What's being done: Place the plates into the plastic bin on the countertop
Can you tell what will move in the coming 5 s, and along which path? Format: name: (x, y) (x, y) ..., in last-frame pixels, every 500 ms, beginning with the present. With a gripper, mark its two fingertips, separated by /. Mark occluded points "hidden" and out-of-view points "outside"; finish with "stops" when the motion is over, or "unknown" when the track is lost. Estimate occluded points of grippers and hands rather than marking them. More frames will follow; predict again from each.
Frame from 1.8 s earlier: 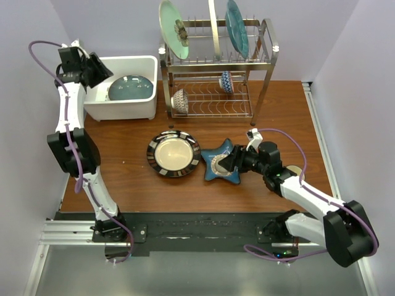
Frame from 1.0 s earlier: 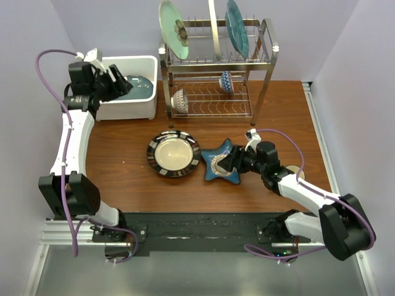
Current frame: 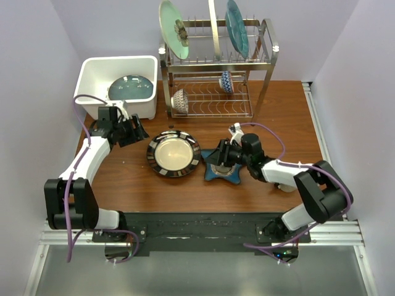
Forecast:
robot's left gripper: (136, 141)/(148, 136) (137, 142)/(150, 138) (143, 147)/(154, 144) (147, 149)/(156, 147) (148, 150)/(155, 148) (152, 144)/(159, 143) (157, 148)/(163, 147) (159, 149)/(165, 148) (165, 150)/(169, 150) (166, 148)/(168, 148) (164, 146)/(166, 146)
robot's right gripper: (205, 159)/(212, 160) (199, 156)/(204, 157) (197, 157)/(199, 157) (196, 157)/(197, 157) (197, 157)/(197, 157) (198, 158)/(198, 158) (198, 158)/(199, 158) (199, 157)/(200, 158) stops

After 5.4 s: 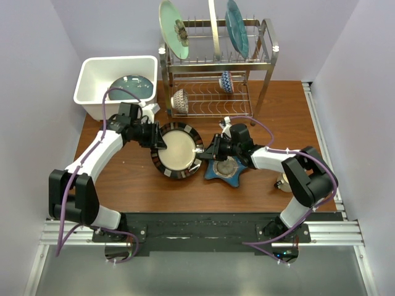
cream plate with dark striped rim: (177, 150) (171, 146) (165, 141) (158, 132) (149, 124) (139, 111) (131, 100) (128, 91) (124, 81) (123, 80) (118, 77)
robot's left gripper: (164, 147)/(167, 147) (163, 146)/(165, 146) (152, 138)/(154, 138) (142, 132)/(144, 131) (134, 125)/(135, 124) (123, 113)/(125, 112) (117, 104)/(118, 103) (112, 95)/(114, 93) (111, 88)/(113, 87) (112, 87)/(113, 85) (107, 83)/(108, 82)
robot's right gripper: (200, 156)/(201, 157) (196, 153)/(202, 154) (193, 147)/(200, 148) (193, 147)/(201, 148) (194, 149)/(203, 149) (195, 151)/(204, 152) stops

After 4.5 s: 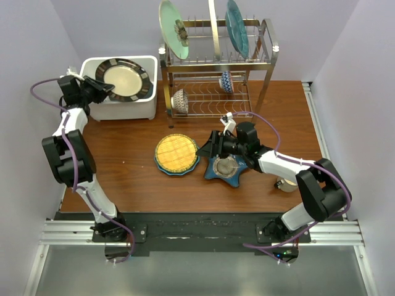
cream plate with dark striped rim: (123, 80) (117, 76) (120, 81) (122, 84) (124, 86) (128, 88) stops
robot's left gripper: (112, 87)/(113, 85) (107, 83)/(108, 81) (110, 86)/(111, 85) (110, 88)/(113, 85) (103, 90)/(110, 82) (93, 90)/(104, 81) (90, 72)/(103, 62) (108, 91)/(123, 84) (133, 127)/(146, 122) (145, 135)/(158, 132) (148, 141)/(161, 137)
robot's right gripper: (196, 153)/(206, 153) (197, 152)/(206, 152) (197, 154)/(207, 154) (198, 155)/(207, 155) (198, 155)/(208, 155) (198, 154)/(208, 154) (198, 154)/(208, 154) (198, 155)/(208, 156) (197, 159)/(205, 160) (195, 157)/(201, 159) (194, 154)/(198, 156)

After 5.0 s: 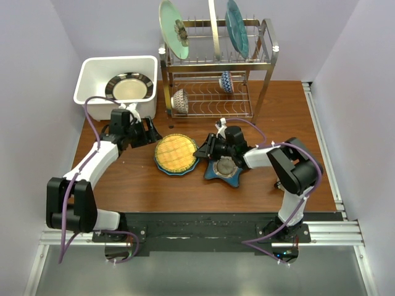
yellow woven plate: (176, 153) (173, 153) (174, 153) (174, 153) (176, 153) (176, 152) (178, 148) (185, 145) (186, 140) (186, 138) (183, 139)
robot's left gripper: (148, 141)/(161, 138) (151, 146)/(164, 143) (152, 150)/(164, 147) (152, 151)/(164, 148) (155, 152)/(162, 150) (164, 147)/(170, 146) (158, 137)/(166, 136) (158, 139)/(167, 138) (167, 143)/(174, 142) (173, 140)/(173, 140) (170, 141)/(170, 141)
robot's right gripper: (194, 154)/(197, 155) (192, 153)/(195, 154) (192, 153)/(194, 154) (191, 153)/(194, 154) (191, 153)/(194, 154) (192, 154)/(193, 154) (195, 148)/(196, 149) (204, 144)/(204, 145) (202, 140)/(203, 140) (203, 141)/(204, 142) (204, 139)/(211, 142)

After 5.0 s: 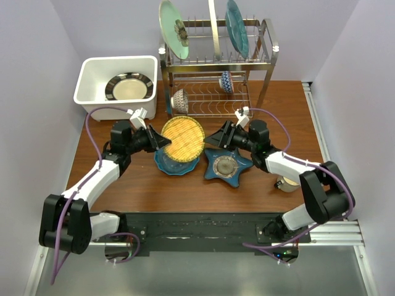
yellow woven plate: (183, 139) (174, 130) (158, 107) (145, 102) (133, 98) (127, 89) (125, 82) (124, 78) (123, 76) (124, 80) (126, 87)
robot's left gripper: (170, 141)/(170, 141) (159, 131)/(159, 131) (143, 109)/(143, 109) (133, 106)/(133, 105) (120, 102)/(121, 102) (114, 93)/(114, 92) (113, 82)/(113, 82) (114, 81)/(114, 81) (114, 78)/(114, 78) (112, 85)/(113, 84) (109, 89)/(114, 84)
robot's right gripper: (204, 139)/(212, 142) (207, 143)/(215, 145) (207, 144)/(217, 146) (208, 145)/(218, 147) (209, 146)/(218, 148) (209, 147)/(219, 149) (209, 147)/(219, 150) (211, 149)/(220, 152) (212, 153)/(221, 156) stops

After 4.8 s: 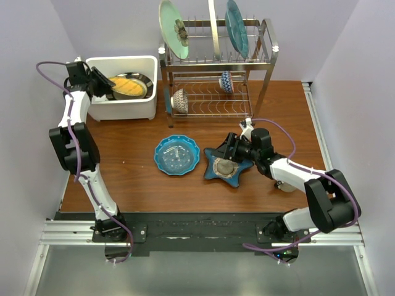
blue star-shaped dish: (226, 165) (226, 165) (226, 165) (226, 165) (226, 165) (226, 165) (226, 165) (227, 166) (228, 169) (222, 165) (212, 155)
robot's left gripper: (110, 88)/(114, 84) (105, 90)/(111, 83) (103, 84)/(111, 76) (111, 82)/(120, 76) (154, 120)/(164, 116) (191, 149)/(201, 149) (204, 162)/(213, 163) (209, 167)/(217, 169) (213, 168)/(213, 168) (206, 166)/(206, 166) (196, 156)/(196, 156)
robot's right gripper: (212, 153)/(221, 155) (212, 153)/(222, 155) (212, 153)/(222, 156) (212, 153)/(222, 156) (213, 154)/(223, 156) (222, 154)/(233, 157) (226, 156)/(239, 159) (227, 156)/(239, 159) (227, 156)/(239, 160) (225, 151)/(237, 153) (225, 151)/(237, 153)

